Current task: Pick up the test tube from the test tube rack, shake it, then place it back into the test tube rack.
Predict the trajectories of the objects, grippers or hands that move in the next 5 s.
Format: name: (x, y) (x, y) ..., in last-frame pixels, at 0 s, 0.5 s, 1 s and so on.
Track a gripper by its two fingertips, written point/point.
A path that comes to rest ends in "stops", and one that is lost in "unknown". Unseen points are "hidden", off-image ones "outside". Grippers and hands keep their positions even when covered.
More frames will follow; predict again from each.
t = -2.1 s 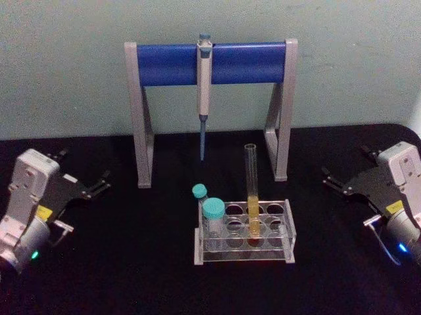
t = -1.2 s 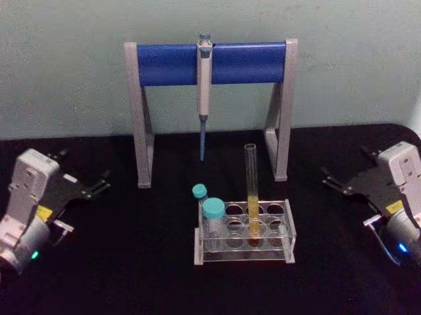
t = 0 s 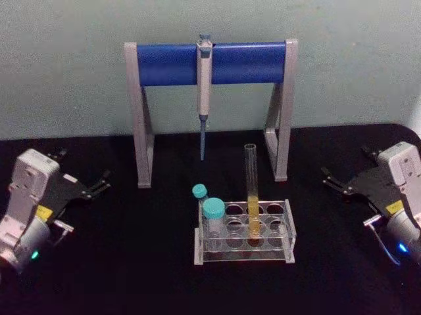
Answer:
robot's right gripper: (327, 168)/(364, 148) (327, 168)/(364, 148) (324, 171)/(361, 150) (303, 179)/(338, 158) (272, 194)/(303, 171) (250, 198)/(277, 174) (238, 192)/(264, 168) (235, 185)/(261, 161) (232, 186)/(258, 162) (233, 186)/(258, 162) (238, 180)/(252, 166)

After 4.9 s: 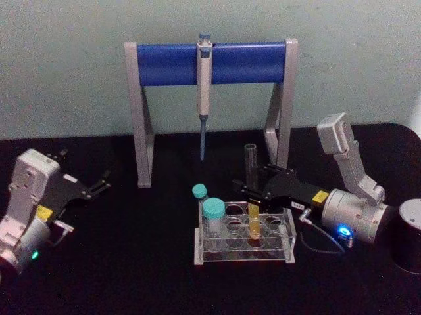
glass test tube with yellow liquid: (253, 192) (254, 191) (254, 191) (255, 189) (260, 178) (265, 160) (264, 150) (265, 145) (285, 148) (283, 175) (261, 166)
robot's right gripper: (236, 181)/(253, 165) (243, 176)/(249, 171) (243, 176)/(249, 171) (245, 175)/(251, 169) (250, 167)/(257, 160) (256, 146)/(263, 139) (256, 134)/(263, 128) (254, 131)/(261, 125) (277, 133)/(284, 127) (274, 159)/(281, 152) (251, 152)/(258, 145)

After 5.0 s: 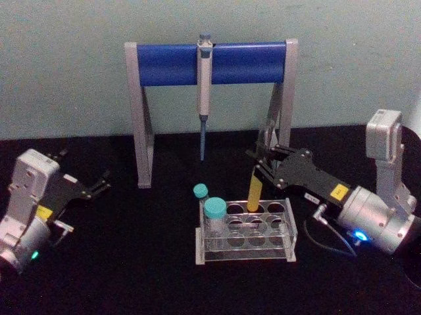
glass test tube with yellow liquid: (261, 166) (266, 158) (271, 150) (268, 156) (264, 165) (261, 170) (263, 155) (265, 149) (275, 153) (285, 158) (276, 157)
robot's right gripper: (251, 152)/(258, 145) (257, 136)/(264, 130) (261, 134)/(268, 128) (280, 139)/(288, 133) (270, 163)/(277, 156) (249, 154)/(257, 147) (252, 137)/(260, 131) (257, 134)/(264, 128) (265, 132)/(273, 127) (279, 150)/(287, 144) (259, 165)/(267, 157)

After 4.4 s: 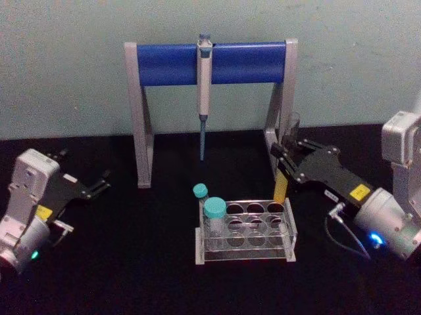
glass test tube with yellow liquid: (287, 158) (278, 157) (269, 156) (264, 155) (266, 153) (266, 153) (268, 157) (269, 160) (270, 164) (267, 169) (266, 169)
robot's right gripper: (278, 145)/(287, 139) (264, 166)/(272, 158) (249, 150)/(256, 143) (255, 140)/(262, 134) (258, 138)/(265, 132) (258, 138)/(265, 132) (258, 138)/(265, 132) (257, 137)/(265, 131) (261, 148)/(268, 141) (260, 157)/(267, 150) (257, 154)/(264, 148)

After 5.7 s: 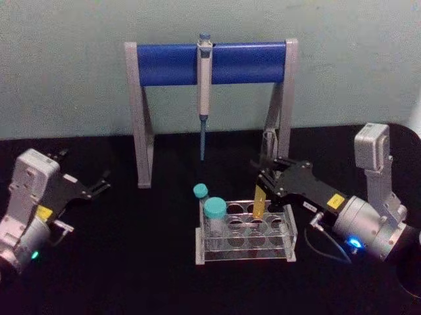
glass test tube with yellow liquid: (264, 175) (261, 185) (260, 191) (260, 194) (260, 194) (258, 194) (252, 192) stops
robot's right gripper: (255, 161)/(262, 155) (253, 171)/(260, 165) (252, 177)/(258, 171) (251, 181)/(258, 175) (251, 181)/(258, 175) (248, 183)/(260, 172) (241, 189)/(266, 167) (240, 191)/(268, 166) (256, 195)/(285, 169) (302, 179)/(338, 163) (306, 191)/(343, 180)

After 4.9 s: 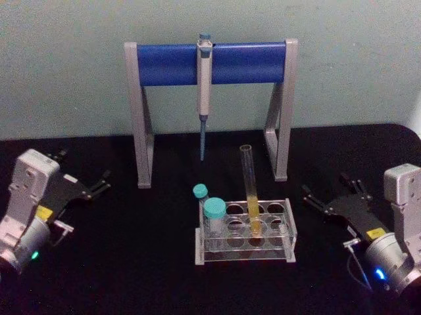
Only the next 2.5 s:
robot's right gripper: (307, 188)/(344, 176) (301, 202)/(336, 190) stops

